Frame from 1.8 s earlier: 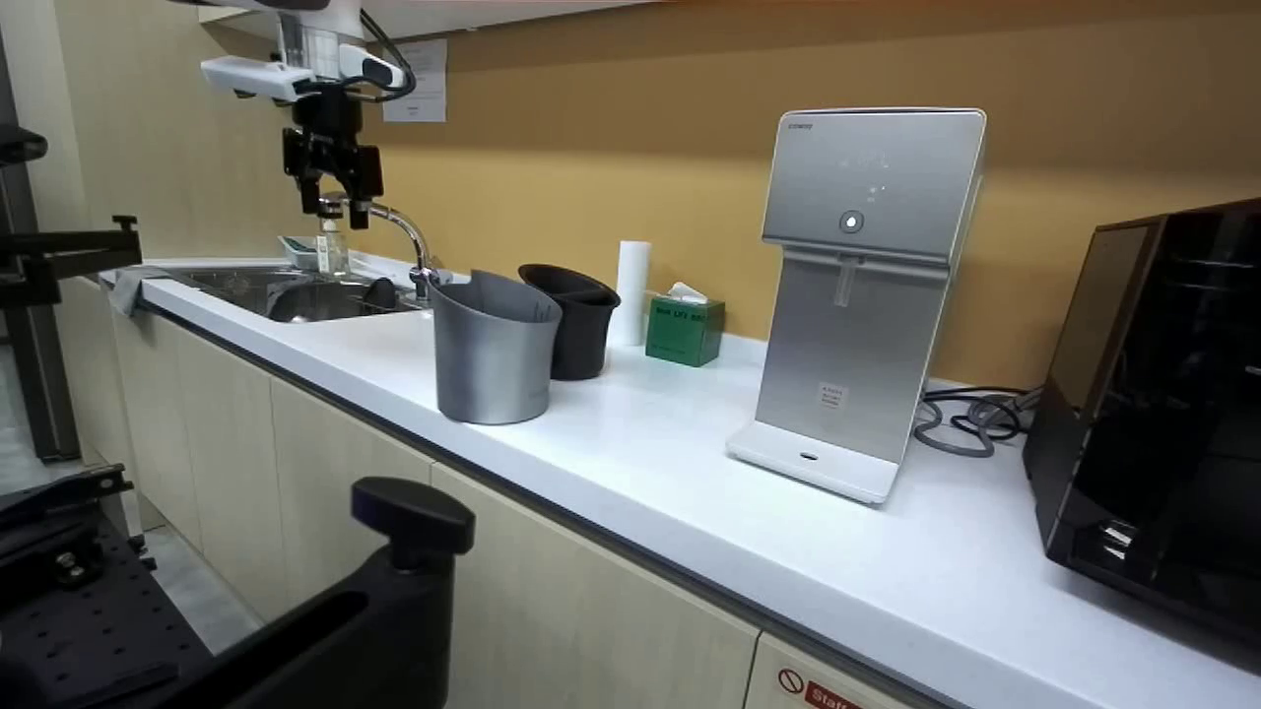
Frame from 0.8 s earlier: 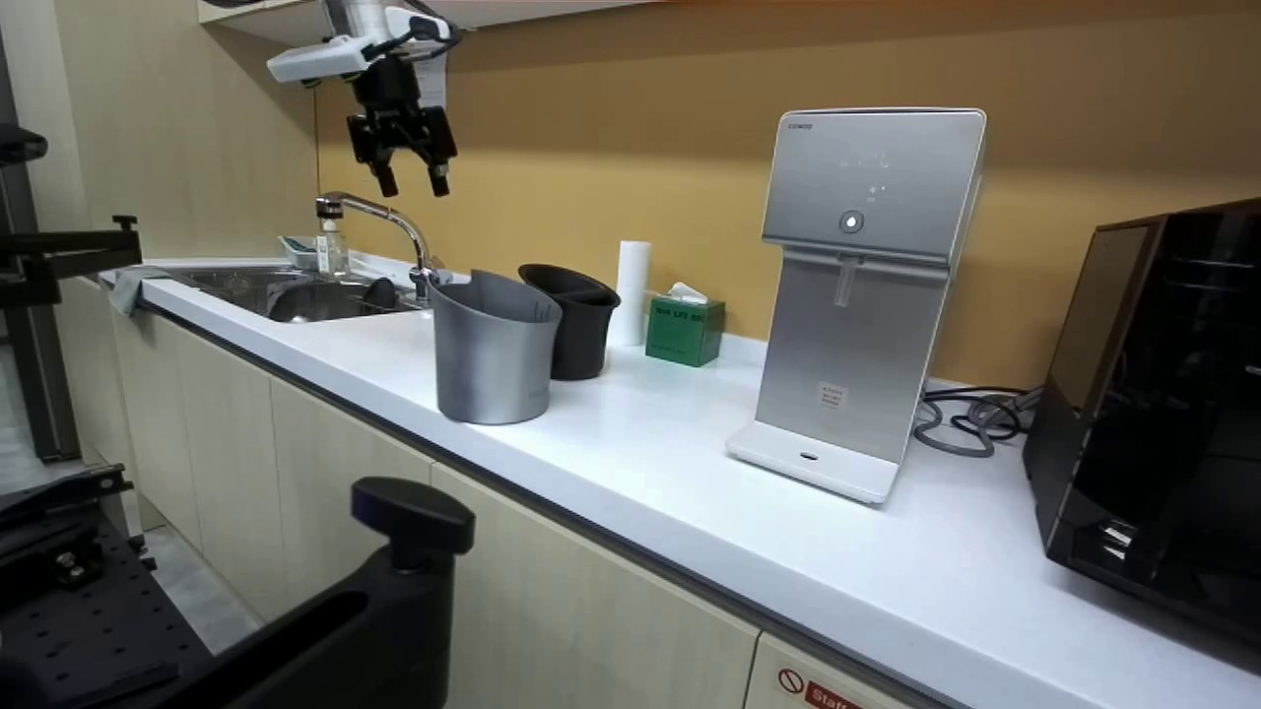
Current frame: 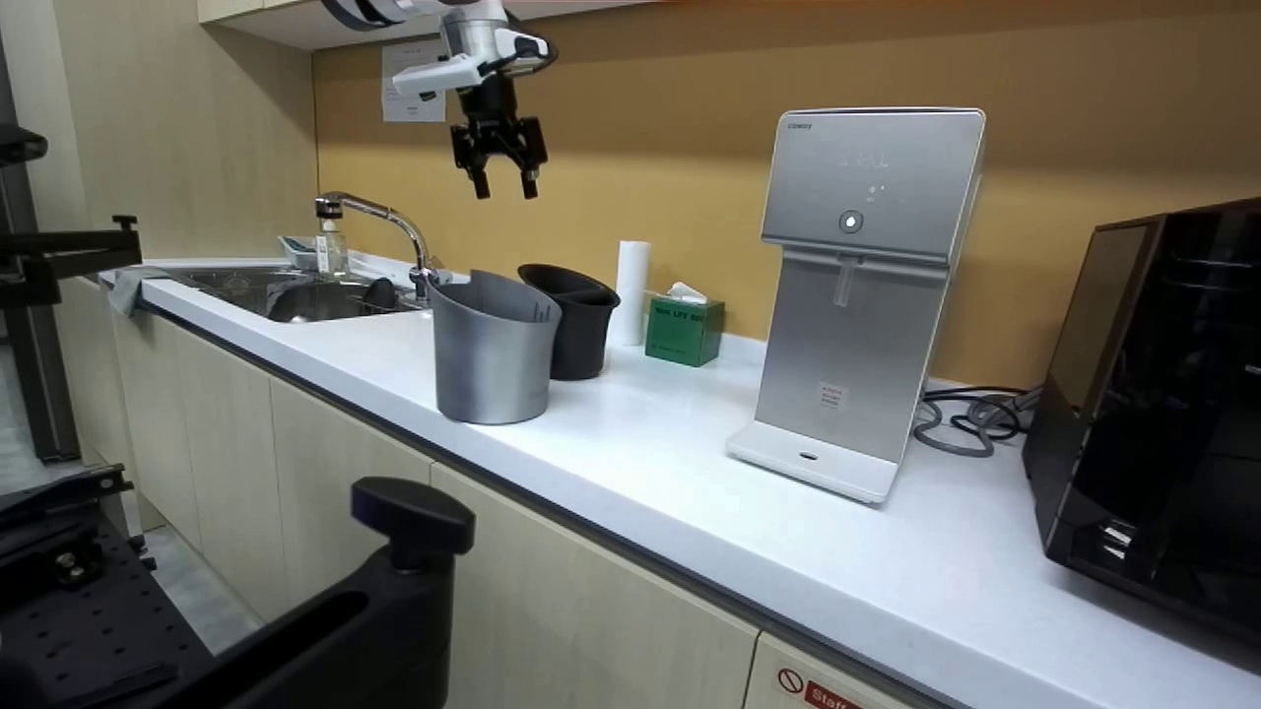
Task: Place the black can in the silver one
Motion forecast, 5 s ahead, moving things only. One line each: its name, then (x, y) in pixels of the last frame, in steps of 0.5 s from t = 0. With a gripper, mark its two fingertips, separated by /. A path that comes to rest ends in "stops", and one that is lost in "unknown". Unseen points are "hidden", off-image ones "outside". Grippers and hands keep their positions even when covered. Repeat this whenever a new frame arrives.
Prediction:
black can: (569, 323) (569, 323) (569, 323) (569, 323) (569, 323) (569, 323) (569, 323) (569, 323) (567, 322) (562, 316) (564, 294)
gripper: (531, 198)/(486, 199) (531, 204)/(487, 206) (570, 227)/(531, 229) (582, 254)/(547, 250) (580, 273)/(549, 266) (587, 285)/(554, 275) (593, 298)/(556, 287) (590, 313)/(551, 301) (579, 322)/(554, 314) (569, 322)/(563, 320) (571, 308)/(569, 308)

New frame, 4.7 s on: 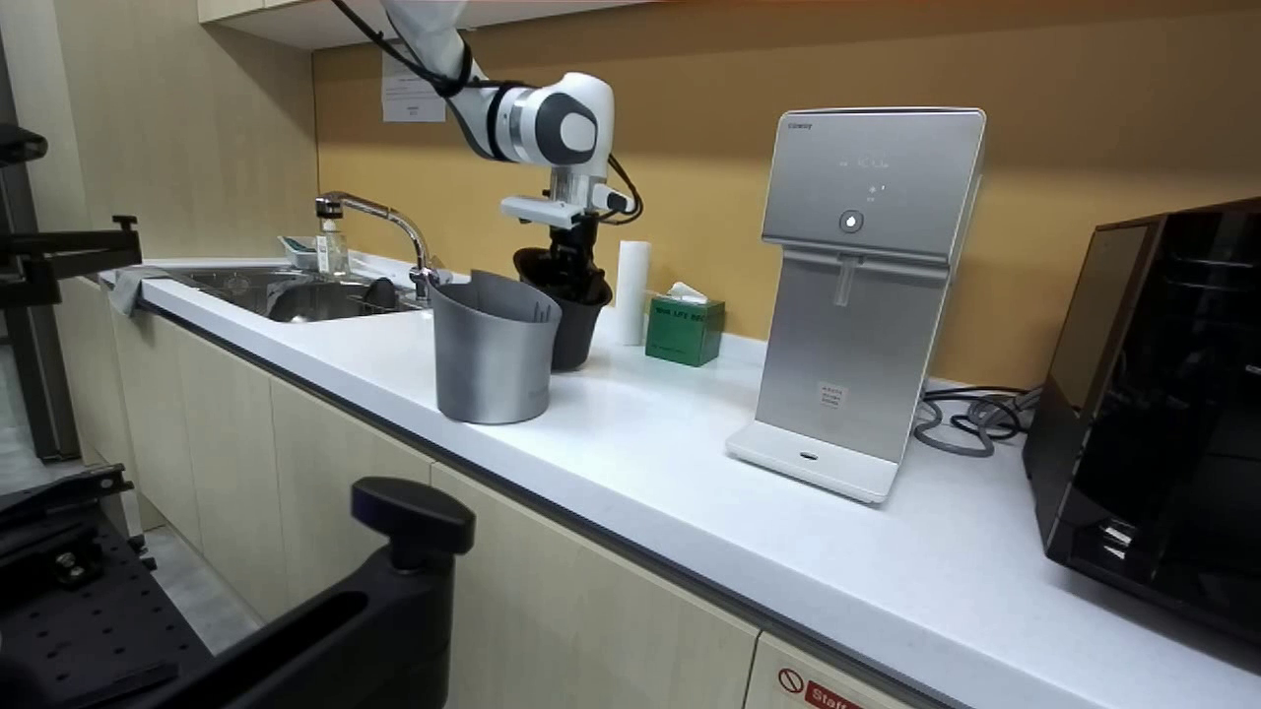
black can: (560, 311) (569, 277) (593, 215) (581, 187) (562, 190) (539, 199) (528, 216) (510, 229) (500, 241) (501, 254) (508, 265)
gripper: (568, 320)/(565, 319) (579, 284)/(577, 284) (610, 211)/(607, 212) (596, 171)/(593, 172) (581, 189)/(578, 190) (556, 200)/(553, 200) (548, 219)/(544, 219) (527, 232)/(523, 232) (518, 246)/(514, 246) (520, 255)/(516, 255) (532, 265)/(529, 265)

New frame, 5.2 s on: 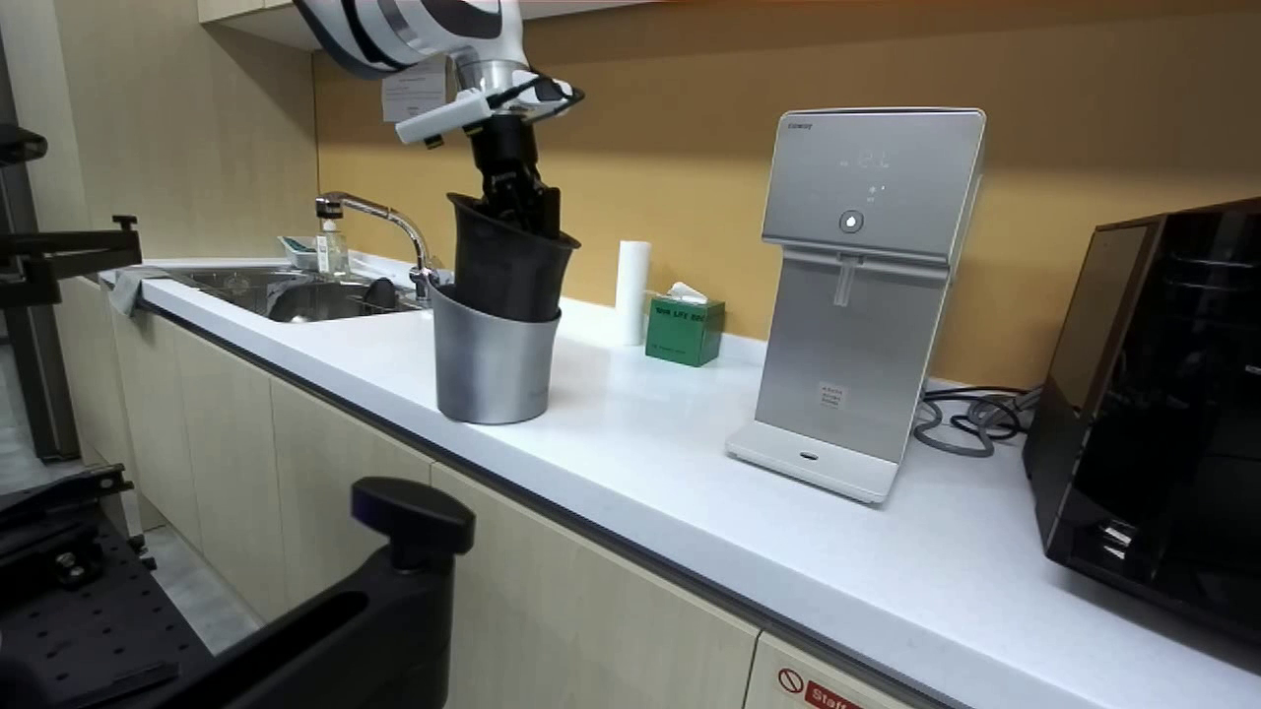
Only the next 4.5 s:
black can: (510, 270) (510, 270) (512, 271) (518, 275) (520, 279) (512, 286) (506, 305) (499, 318) (496, 324) (496, 329)
gripper: (531, 272)/(528, 272) (532, 275)/(529, 276) (538, 279)/(535, 279) (549, 280)/(545, 280) (553, 283)/(549, 284) (543, 287)/(540, 287) (533, 305)/(529, 306) (528, 315)/(524, 315) (521, 316)/(513, 316) (541, 300)/(503, 302)

